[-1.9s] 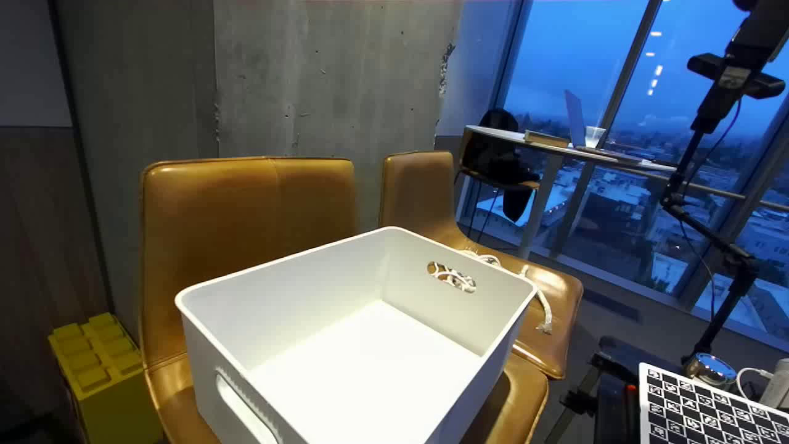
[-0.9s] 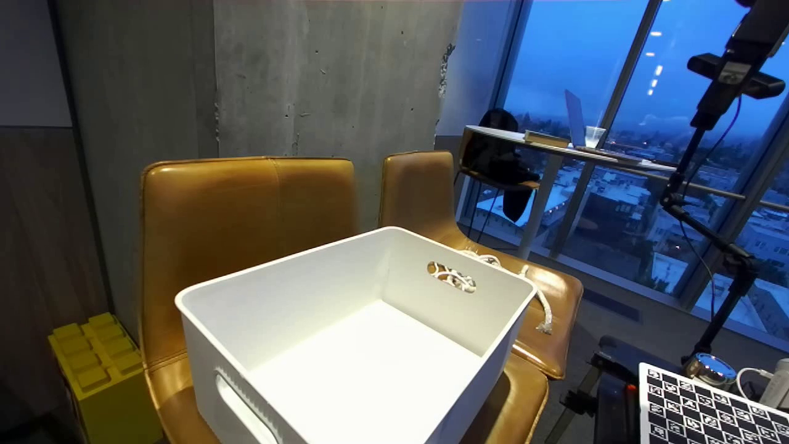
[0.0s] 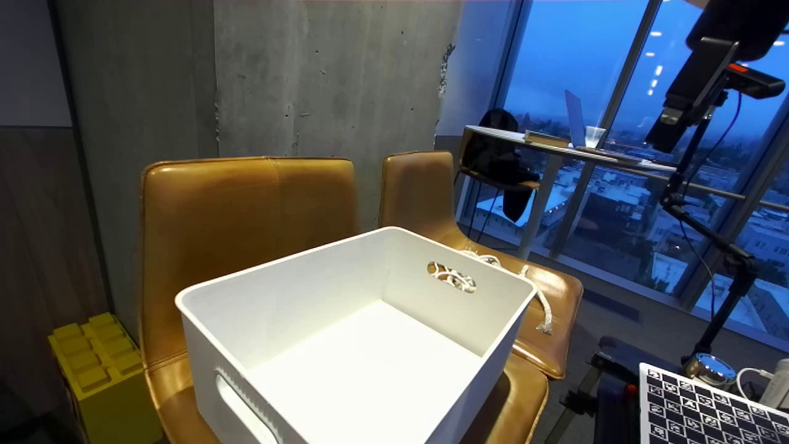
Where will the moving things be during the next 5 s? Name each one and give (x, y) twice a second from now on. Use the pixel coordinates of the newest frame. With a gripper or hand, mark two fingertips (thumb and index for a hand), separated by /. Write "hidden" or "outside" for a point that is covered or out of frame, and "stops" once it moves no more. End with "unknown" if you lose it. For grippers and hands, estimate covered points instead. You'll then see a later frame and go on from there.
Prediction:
thick white rope: (508, 281) (508, 281) (508, 281) (508, 281) (508, 281) (508, 281) (508, 281) (515, 283) (521, 283) (517, 268) (515, 227)
gripper: (664, 149)/(659, 143) (626, 190)/(611, 191) (599, 234)/(584, 240) (584, 264)/(567, 274) (579, 276)/(562, 288) (573, 284)/(557, 297) (560, 281)/(544, 296) (558, 290)/(544, 303) (560, 292)/(555, 296) (554, 264)/(552, 265) (539, 199)/(537, 199)

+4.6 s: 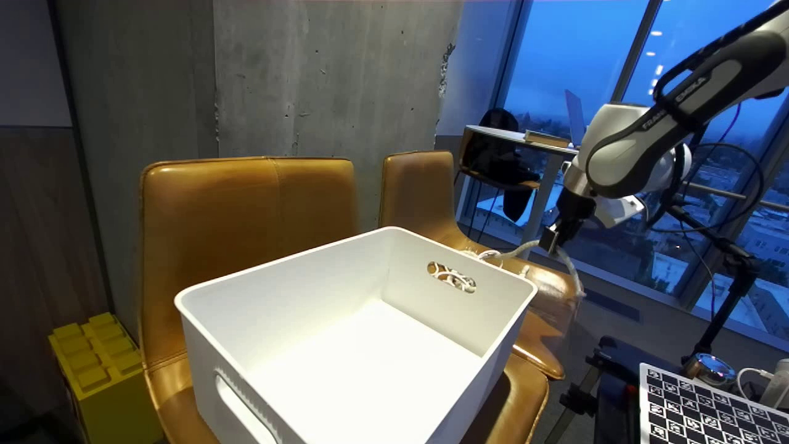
thick white rope: (517, 265) (514, 218) (512, 170) (501, 134) (473, 123) (460, 136) (450, 160) (411, 268) (401, 316) stops
gripper: (551, 253)/(549, 255) (536, 182)/(534, 182) (539, 69)/(537, 68) outside outside outside outside (518, 31)/(515, 29) (525, 59)/(520, 56) (546, 124)/(533, 125) (529, 159)/(515, 169)

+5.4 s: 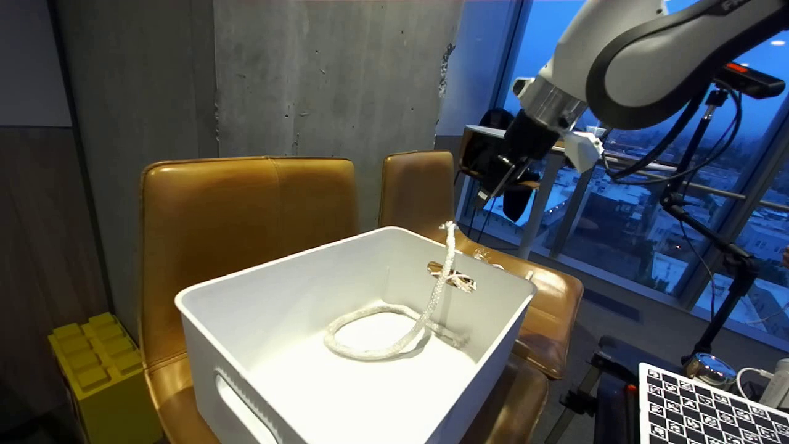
thick white rope: (401, 316) (401, 316) (401, 316) (401, 316) (399, 315) (397, 315) (391, 320) (388, 326) (387, 342) (386, 351) (385, 354)
white plastic bin: (355, 347) (355, 347) (355, 347) (355, 347) (352, 346) (347, 345) (335, 349) (329, 353) stops
gripper: (494, 194)/(477, 207) (457, 210)/(436, 224) (445, 222)/(420, 236) (450, 221)/(423, 235) (451, 239)/(427, 252) (438, 242)/(432, 246) (428, 231)/(425, 233) (425, 240)/(422, 243) (420, 249)/(406, 259) (469, 193)/(446, 204) (521, 169)/(504, 173)

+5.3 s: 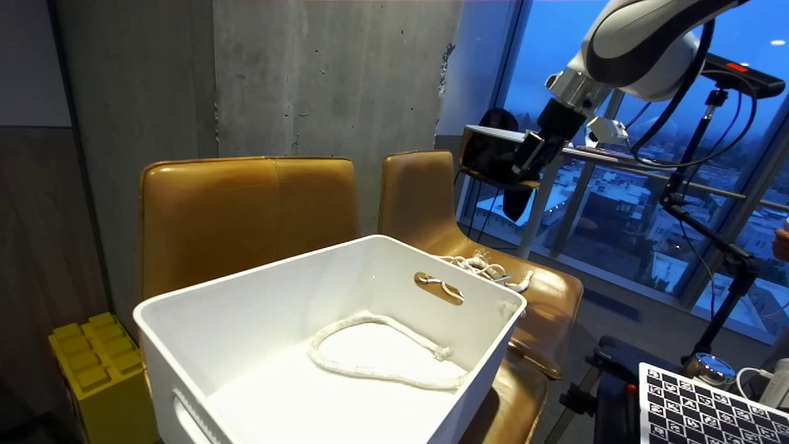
thick white rope: (489, 277) (489, 277) (489, 277) (489, 277) (489, 277) (490, 278) (491, 280) (490, 277) (476, 258) (457, 224) (443, 182)
thin white cord: (466, 273) (466, 273) (466, 273) (466, 273) (466, 273) (466, 273) (465, 274) (462, 272) (452, 265) (438, 250) (425, 230)
human hand: (785, 236)/(777, 232) (779, 251)/(765, 245) (775, 263)/(761, 255) (770, 269)/(756, 261) (767, 274)/(754, 265) (768, 277)/(754, 268) (770, 276)/(757, 268) (776, 267)/(764, 259) (784, 245)/(778, 237) outside outside
gripper: (528, 179)/(511, 183) (519, 207)/(501, 213) (512, 225)/(494, 232) (514, 241)/(496, 249) (511, 252)/(492, 262) (504, 260)/(485, 269) (499, 265)/(487, 271) (487, 265)/(484, 266) (473, 241)/(471, 242) (463, 185)/(460, 186) (451, 130)/(448, 131)

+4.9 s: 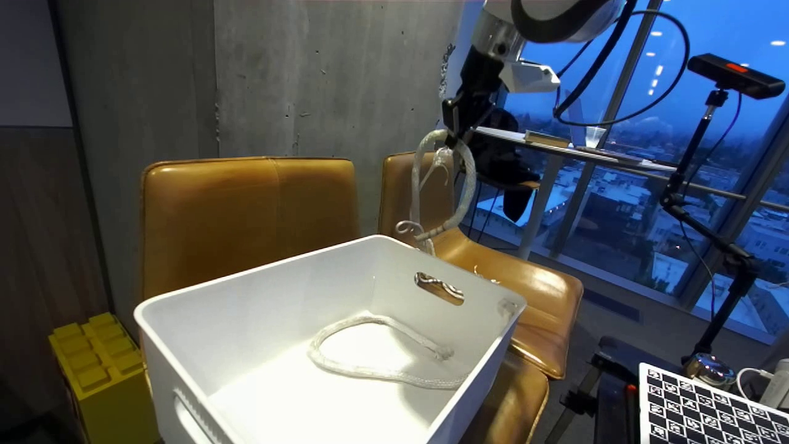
thick white rope: (441, 191) (449, 158) (492, 160) (500, 169) (498, 167) (500, 172) (494, 170) (496, 172) (497, 177) (507, 195) (519, 189)
thin white cord: (425, 237) (426, 215) (455, 213) (461, 220) (462, 218) (467, 227) (462, 226) (466, 225) (468, 227) (474, 241) (483, 240)
human hand: outside outside outside outside outside (784, 195)/(777, 207) outside outside outside outside (771, 201)/(757, 192)
gripper: (453, 145)/(450, 146) (469, 101)/(465, 101) (507, 114)/(504, 113) (519, 124)/(516, 124) (520, 126)/(518, 126) (520, 137)/(517, 136) (511, 130)/(508, 129) (529, 163)/(527, 163) (512, 131)/(509, 131) (525, 166)/(523, 167) (530, 133)/(528, 132)

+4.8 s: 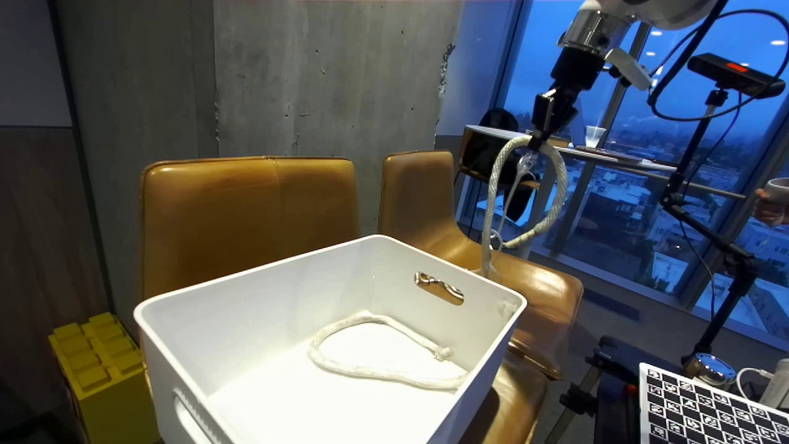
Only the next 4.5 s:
thick white rope: (523, 199) (513, 175) (518, 180) (524, 187) (523, 197) (517, 210) (507, 285) (505, 297) stops
thin white cord: (488, 245) (475, 233) (489, 240) (504, 248) (509, 254) (505, 257) (479, 283) stops
human hand: (771, 201)/(757, 192) outside outside (788, 216)/(785, 208) (787, 217)/(784, 210) (787, 220)/(782, 213) (785, 226)/(781, 219) (787, 249)/(782, 243) outside outside
gripper: (536, 152)/(533, 152) (530, 129)/(527, 128) (551, 121)/(549, 120) (544, 129)/(542, 128) (537, 143)/(536, 143) (533, 152)/(530, 152) (539, 157)/(528, 157) (542, 178)/(523, 179) (536, 232)/(521, 238) (549, 286)/(537, 295)

